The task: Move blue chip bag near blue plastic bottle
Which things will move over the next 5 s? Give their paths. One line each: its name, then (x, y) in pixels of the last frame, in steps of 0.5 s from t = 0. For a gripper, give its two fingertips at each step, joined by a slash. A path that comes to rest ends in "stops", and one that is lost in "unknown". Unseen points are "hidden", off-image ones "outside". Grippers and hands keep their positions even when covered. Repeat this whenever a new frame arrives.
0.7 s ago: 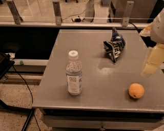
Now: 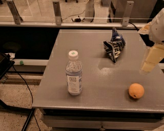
blue chip bag: (115, 46) (115, 46) (114, 46) (114, 46) (114, 46) (113, 44) (112, 42) (111, 43) (109, 50) (105, 56) (100, 64)
robot gripper: (138, 32)/(142, 73) (127, 29)/(135, 66) (119, 32)/(127, 61) (113, 38)/(118, 58) (107, 45)/(109, 55) (106, 43)/(109, 51) (106, 41)/(108, 46) (105, 43)/(108, 46) (106, 50)/(108, 53) (106, 59)/(109, 62) (103, 68)/(108, 71)

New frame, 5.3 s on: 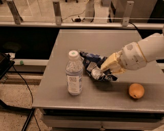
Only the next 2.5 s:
blue chip bag: (97, 67) (95, 69) (95, 69) (99, 72) (103, 74) (106, 76)
robot gripper: (101, 70)/(106, 73) (99, 73)/(104, 75) (98, 73)/(104, 75) (95, 65)/(111, 77) (93, 56)/(118, 79) (91, 51)/(122, 81)

